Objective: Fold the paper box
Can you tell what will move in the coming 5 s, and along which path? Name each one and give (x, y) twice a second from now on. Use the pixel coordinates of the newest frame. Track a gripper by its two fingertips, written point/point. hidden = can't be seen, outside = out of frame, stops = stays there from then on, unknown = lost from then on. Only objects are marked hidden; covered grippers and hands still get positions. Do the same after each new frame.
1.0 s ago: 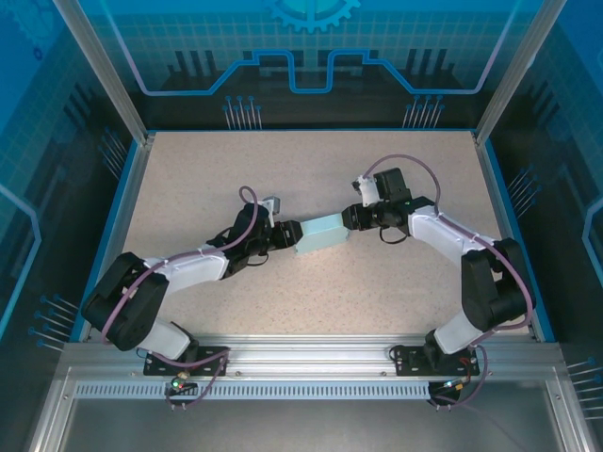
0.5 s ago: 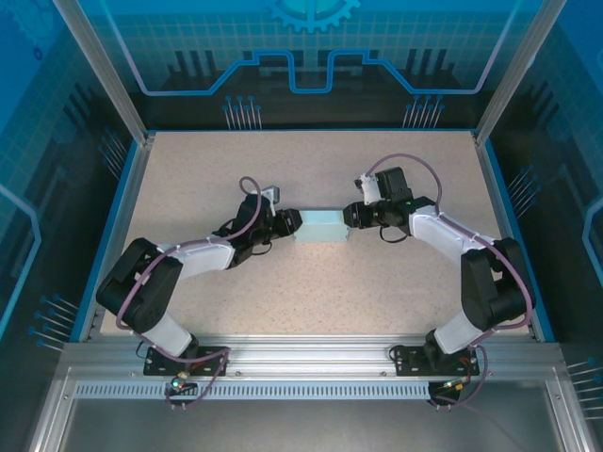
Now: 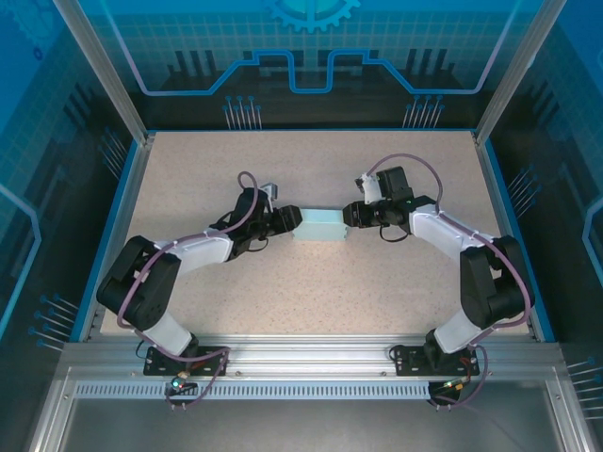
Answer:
light blue paper box: (319, 224) (318, 224) (318, 224) (318, 224) (318, 223) (319, 215) (319, 192) (320, 194) (321, 202) (322, 209) (322, 210)
robot's left gripper: (284, 219)/(299, 215) (281, 218)/(298, 212) (282, 222)/(293, 218) (284, 222)/(294, 218) (286, 222)/(296, 218) (289, 216)/(298, 212) (291, 190)/(300, 186) (292, 204)/(302, 200) (296, 220)/(306, 217) (295, 227)/(307, 224) (285, 219)/(302, 217)
robot's right gripper: (344, 217)/(353, 216) (341, 212)/(352, 212) (341, 216)/(351, 215) (341, 216)/(350, 216) (339, 219)/(348, 219) (339, 212)/(346, 212) (338, 186)/(345, 186) (339, 198)/(346, 197) (341, 213)/(349, 212) (341, 222)/(351, 221) (352, 215)/(364, 213)

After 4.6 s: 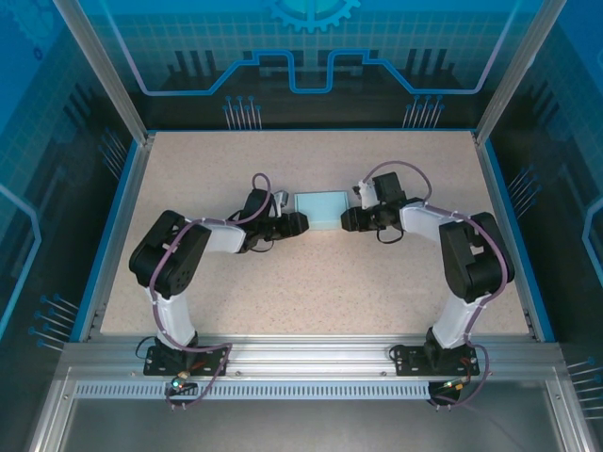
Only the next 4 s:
robot's left gripper: (294, 228)/(307, 224) (280, 213)/(299, 212) (233, 191)/(266, 194) (196, 203)/(232, 202) (197, 212)/(230, 212) (194, 209)/(226, 208) stops
robot's right gripper: (343, 223)/(353, 222) (357, 210)/(370, 207) (378, 187)/(414, 177) (392, 207)/(427, 200) (393, 214)/(425, 209) (386, 215)/(417, 210) stops

